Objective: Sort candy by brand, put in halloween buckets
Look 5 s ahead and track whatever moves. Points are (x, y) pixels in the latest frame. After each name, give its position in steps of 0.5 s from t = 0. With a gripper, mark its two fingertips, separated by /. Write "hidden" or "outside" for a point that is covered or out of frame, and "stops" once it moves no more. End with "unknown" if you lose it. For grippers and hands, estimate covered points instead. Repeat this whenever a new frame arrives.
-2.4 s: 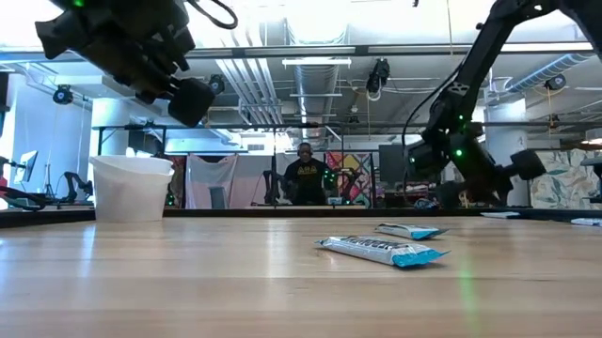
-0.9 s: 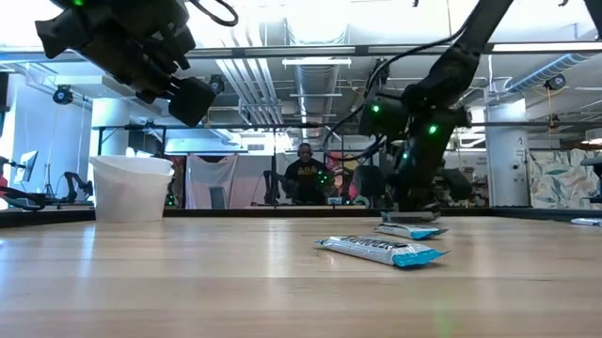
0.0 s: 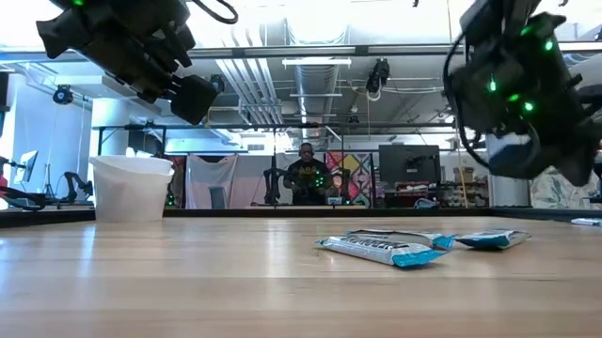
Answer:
silver and blue Hershey's bar: (589, 222) (589, 222) (589, 222) (589, 222) (589, 222) (588, 223) (584, 223) (577, 225) (558, 230) (550, 231) (494, 232)
silver and blue Hershey's bar: hidden hidden hidden hidden hidden hidden (594, 227) (589, 229) (578, 233) (574, 234) (542, 241)
robot's right gripper: (581, 177)/(582, 177) (588, 194)/(589, 193) outside (566, 210)/(566, 210) (584, 198)/(584, 198) outside (572, 203)/(573, 203) (575, 216)/(575, 216) (541, 203)/(541, 203) (597, 220)/outside (482, 237)/(491, 233)

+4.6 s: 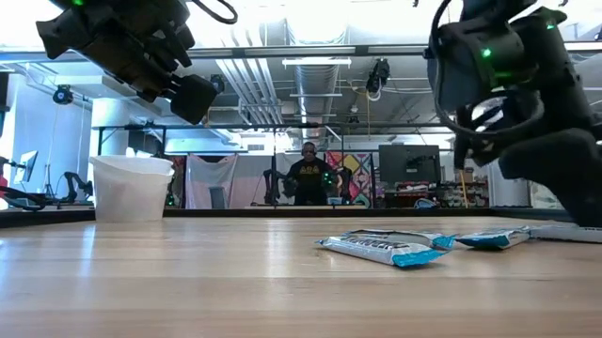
silver and blue Hershey's bar: (381, 251) (381, 251) (381, 251) (381, 251) (381, 251) (381, 251) (381, 251) (381, 251) (340, 253) (330, 253) (321, 253)
silver and blue Hershey's bar: (401, 239) (395, 239) (395, 239) (394, 239) (391, 239) (391, 239) (391, 239) (391, 239) (356, 240) (344, 240) (333, 240)
silver and blue Hershey's bar: (493, 239) (483, 243) (483, 243) (483, 243) (483, 243) (483, 243) (483, 243) (483, 243) (420, 244) (416, 244) (413, 245)
silver and blue Hershey's bar: (550, 231) (480, 233) (457, 232) (425, 232) (388, 235) (388, 235) (388, 235) (388, 235) (365, 234) stops
silver and blue Hershey's bar: (574, 234) (534, 242) (534, 242) (534, 242) (534, 242) (534, 242) (534, 242) (534, 242) (450, 241) (442, 241) (435, 241)
robot's left gripper: (180, 96)/(203, 109) (180, 95)/(203, 108) (269, 125)/(275, 130) (336, 149)/(333, 162) (349, 167)/(350, 181) (352, 161)/(353, 174) (352, 162)/(353, 174) (345, 167)/(349, 182) (340, 160)/(341, 176) (300, 129)/(283, 124) (361, 209)/(354, 213)
robot's right gripper: (594, 230)/(599, 218) (451, 232)/(461, 229) (449, 207)/(457, 205) (428, 232)/(437, 229) (507, 150)/(513, 155) outside outside outside (465, 236)/(466, 236) (398, 162)/(398, 162) (413, 169)/(413, 169)

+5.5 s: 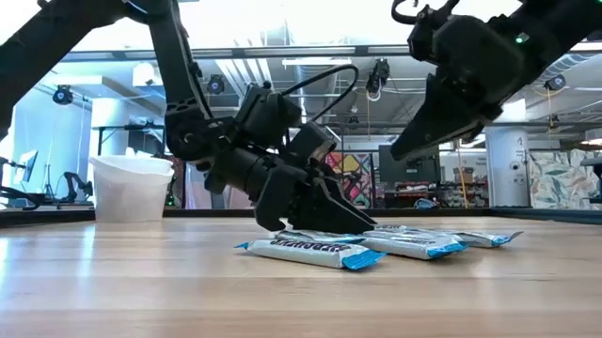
silver and blue Hershey's bar: (322, 239) (322, 239) (322, 239) (322, 239) (322, 239) (322, 239) (322, 239) (322, 239) (322, 239) (322, 239) (304, 227)
silver and blue Hershey's bar: (365, 233) (341, 197) (263, 161) hidden hidden hidden hidden hidden hidden hidden hidden
robot's left gripper: (362, 263)/(355, 270) (348, 258)/(346, 260) (256, 151)/(246, 149) outside outside outside (203, 39)/outside (295, 170)/(263, 164) (301, 184)/(259, 183) (323, 234)/(280, 241) (322, 275)/(301, 278)

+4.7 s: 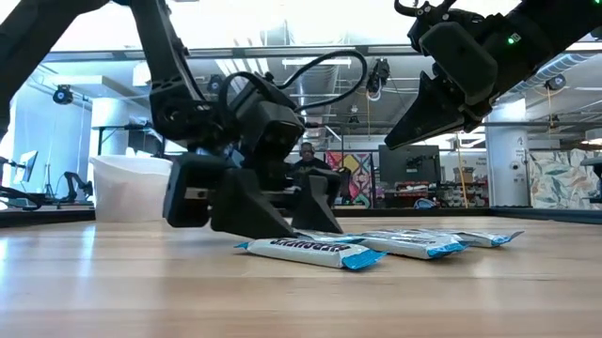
silver and blue Hershey's bar: (311, 253) (302, 253) (290, 253) (290, 253) (290, 253) (290, 253) (290, 253) (290, 253) (291, 253) (292, 252) (220, 168)
silver and blue Hershey's bar: (322, 239) (287, 215) (243, 184) hidden hidden hidden hidden hidden hidden hidden hidden
silver and blue Hershey's bar: (409, 245) (416, 244) (425, 242) stops
silver and blue Hershey's bar: (428, 240) (435, 240) (443, 238) stops
silver and blue Hershey's bar: (472, 238) (481, 238) (492, 238) stops
robot's left gripper: (330, 251)/(288, 257) (320, 269)/(307, 269) (243, 193)/(228, 192) outside outside outside (95, 18)/outside (242, 119)/(229, 95) (273, 199)/(269, 199) (299, 261)/(314, 271) (274, 242)/(278, 246)

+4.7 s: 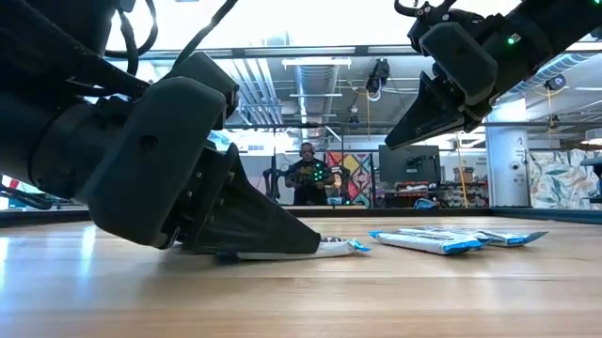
silver and blue Hershey's bar: (290, 249) (174, 113) hidden hidden hidden hidden hidden hidden hidden hidden hidden
robot's left gripper: (289, 274)/(297, 279) (233, 155)/(228, 150) outside outside outside outside (23, 188)/(21, 187) (38, 252)/(37, 252) (249, 224)/(244, 226) (370, 191)/(372, 194) (408, 195)/(409, 206)

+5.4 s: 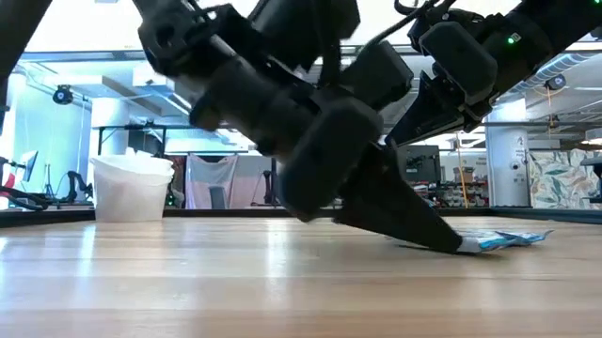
silver and blue Hershey's bar: (446, 241) (305, 243) (249, 244) (248, 245) (247, 246) (246, 246) (246, 246) (244, 245) hidden hidden hidden
robot's left gripper: (433, 251)/(440, 267) (274, 215)/(275, 224) (240, 209)/(218, 209) (268, 264)/(243, 282) (256, 282)/(229, 298) (256, 284)/(243, 294) (253, 287)/(227, 304) (240, 299)/(222, 310) (204, 283)/(185, 290) (34, 140)/outside outside

